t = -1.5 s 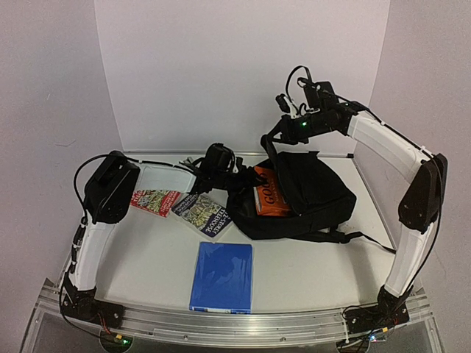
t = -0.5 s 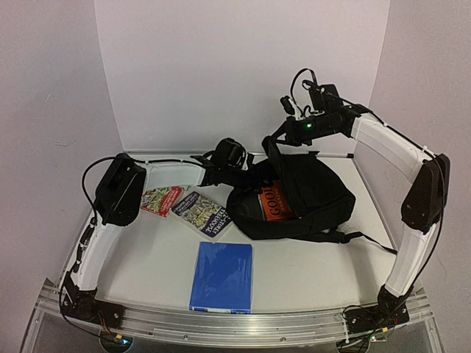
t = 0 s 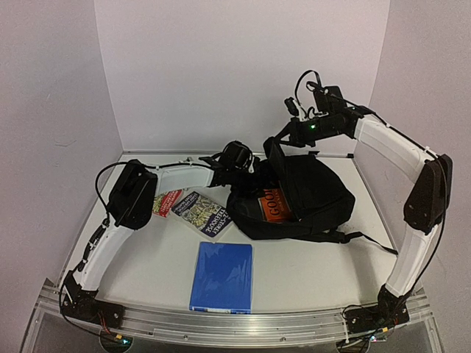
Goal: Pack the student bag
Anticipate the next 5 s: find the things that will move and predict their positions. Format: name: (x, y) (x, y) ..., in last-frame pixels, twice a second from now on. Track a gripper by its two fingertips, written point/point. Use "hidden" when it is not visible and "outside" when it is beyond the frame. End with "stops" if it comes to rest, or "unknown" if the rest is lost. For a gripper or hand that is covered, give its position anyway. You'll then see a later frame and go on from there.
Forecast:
blue binder: (222, 277) (222, 277) (222, 277) (222, 277) (222, 277) (225, 278) (226, 265) (222, 233) (226, 205) (228, 190) (237, 173)
robot's left gripper: (264, 195)/(277, 187) (220, 181)/(239, 173) (187, 246)/(206, 239) (184, 266)/(200, 259) (189, 277)/(202, 270) (200, 278)/(209, 274) (210, 277)/(211, 277) (212, 246)/(212, 246) (207, 196)/(207, 196) (214, 191)/(214, 191) (193, 179)/(209, 171)
robot's right gripper: (276, 140)/(277, 140) (301, 160)/(301, 160) (308, 188)/(314, 187) (297, 171)/(317, 166) (267, 246)/(275, 238) (250, 280)/(259, 275) (248, 279)/(256, 276) (254, 240)/(263, 231) (255, 214)/(263, 211) (250, 198)/(252, 199) (254, 172)/(254, 172)

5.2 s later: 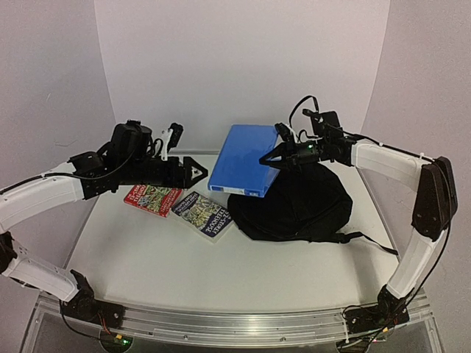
blue binder: (245, 160) (245, 166) (244, 172) (241, 185) (232, 166) (174, 149) (169, 173) (172, 177) (186, 169) (220, 172) (249, 188)
robot's left gripper: (187, 174)/(207, 175) (216, 192)/(232, 217) (225, 188)/(234, 211) (233, 197)/(236, 205) (227, 186)/(231, 192) (159, 144)/(164, 143) (156, 172)/(160, 169) (155, 175)/(158, 172) (164, 169)/(167, 166) (195, 167)/(196, 163) (221, 189)/(222, 185)
robot's right gripper: (260, 163)/(260, 163) (257, 167)/(257, 167) (257, 171)/(257, 171) (253, 176)/(253, 176) (267, 135)/(272, 152) (272, 146)/(286, 151) (232, 197)/(248, 189) (239, 199)/(242, 197) (260, 169)/(261, 168) (268, 152)/(268, 152) (265, 153)/(265, 153)

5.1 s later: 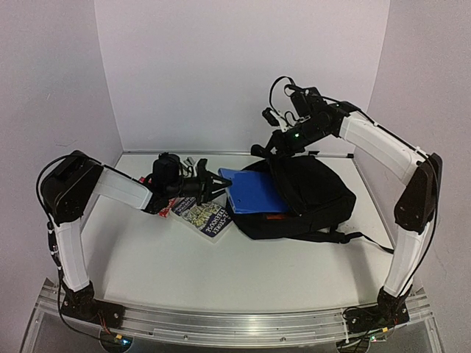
black backpack: (291, 197) (288, 199) (286, 200) (286, 203) (289, 207) (289, 207) (289, 207) (289, 207) (291, 206) (297, 203) (303, 199)
orange book: (288, 197) (284, 200) (281, 201) (281, 203) (284, 206) (284, 206) (284, 206) (284, 206) (286, 205) (292, 201) (297, 197)
blue binder: (257, 192) (283, 188) (286, 196) (287, 199) (290, 202) (291, 202) (291, 202) (291, 202) (293, 201) (298, 198) (304, 194)
robot's left gripper: (230, 187)/(231, 183) (263, 185)/(265, 181) (251, 196)/(265, 183) (226, 184)/(244, 172) (195, 196)/(216, 184) (178, 199)/(201, 187) (176, 202)/(199, 190) (161, 200)/(183, 189) (163, 203)/(184, 192) (153, 204)/(173, 191) (158, 212)/(176, 197)
robot's right gripper: (263, 155)/(264, 155) (259, 155)/(260, 155) (265, 153)/(266, 153) (316, 179)/(317, 179) (308, 195)/(328, 191) (300, 165)/(322, 163) (296, 169)/(315, 165) (251, 174)/(267, 168) (218, 227)/(232, 218) (228, 220)/(245, 211) (228, 204)/(245, 196)

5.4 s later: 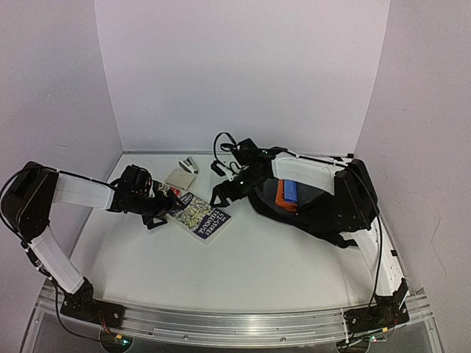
purple Treehouse book: (199, 217) (199, 218) (199, 219) (199, 220) (196, 218) (203, 218) (211, 212) (220, 181) (223, 159) (221, 162) (218, 166)
robot's left gripper: (167, 221)/(184, 206) (178, 219)/(193, 206) (198, 206)/(203, 202) (194, 211)/(197, 209) (191, 207)/(193, 206) (202, 206)/(203, 205) (203, 205)/(207, 205) (173, 185)/(182, 174) (192, 186)/(195, 174) (199, 176)/(199, 175) (197, 183)/(198, 181)
robot's right gripper: (213, 205)/(230, 197) (213, 228)/(226, 222) (210, 241)/(221, 238) (213, 240)/(228, 235) (236, 201)/(249, 197) (236, 222)/(240, 220) (235, 221)/(236, 221) (247, 182)/(249, 184) (240, 162)/(241, 164) (239, 168)/(240, 171) (268, 161)/(284, 162)

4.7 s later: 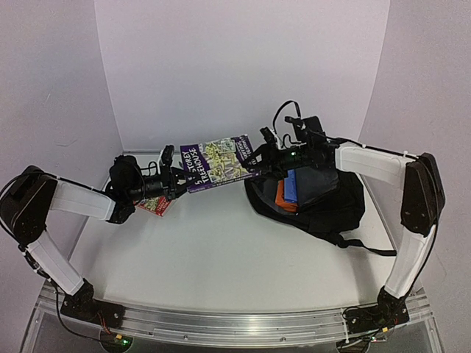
black backpack: (308, 196) (308, 196) (308, 196) (304, 196) (281, 199) (272, 202) (270, 202) (269, 202) (267, 202) (281, 195) (297, 190)
orange book: (302, 193) (302, 193) (302, 193) (297, 195) (273, 201) (264, 203) (262, 204) (261, 204) (259, 203) (273, 196) (292, 190)
blue binder: (308, 191) (308, 191) (308, 191) (304, 192) (282, 195) (275, 199) (273, 200) (272, 200) (270, 199) (284, 193) (301, 187)
purple Treehouse book: (220, 163) (217, 167) (215, 169) (214, 171) (216, 178) (239, 186) (255, 188) (266, 186) (276, 184) (294, 181) (311, 179)
robot's left gripper: (199, 178)/(199, 176) (196, 183)/(197, 181) (194, 182)/(195, 180) (193, 183)/(195, 181) (197, 191)/(199, 189) (223, 198)/(225, 195) (254, 197)/(256, 194) (247, 200)/(256, 190) (257, 195)/(260, 193) (239, 194)/(253, 185) (151, 184)/(168, 167)
robot's right gripper: (244, 165)/(253, 173) (280, 168)/(296, 167) (294, 182)/(306, 179) (297, 182)/(297, 182) (274, 177)/(274, 177) (270, 171)/(270, 171) (263, 173)/(263, 173) (263, 172)/(263, 172) (264, 172)/(264, 172) (286, 163)/(286, 163) (291, 164)/(308, 166)

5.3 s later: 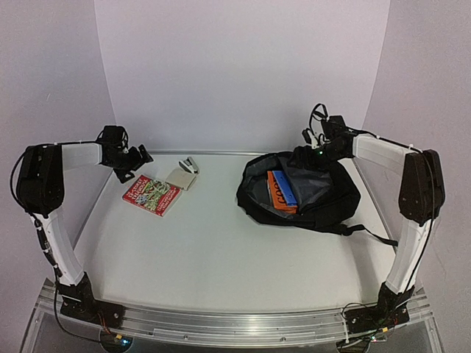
red Treehouse book: (152, 196) (153, 197) (158, 200) (185, 226) (200, 233) (215, 234) (218, 226) (216, 213) (214, 189) (216, 173) (218, 169)
robot's left gripper: (134, 175)/(152, 160) (132, 181)/(151, 170) (141, 187)/(158, 182) (169, 216)/(187, 206) (169, 230)/(184, 221) (185, 240)/(191, 236) (192, 224)/(196, 221) (193, 223)/(194, 222) (184, 188)/(185, 187) (187, 177)/(187, 176) (187, 183)/(189, 173)
robot's right gripper: (288, 164)/(306, 168) (277, 165)/(292, 169) (256, 182)/(270, 182) (243, 220)/(255, 216) (236, 243)/(250, 239) (236, 241)/(247, 238) (240, 239)/(248, 237) (233, 237)/(249, 233) (245, 194)/(257, 203) (241, 184)/(246, 195) (243, 177)/(243, 179)

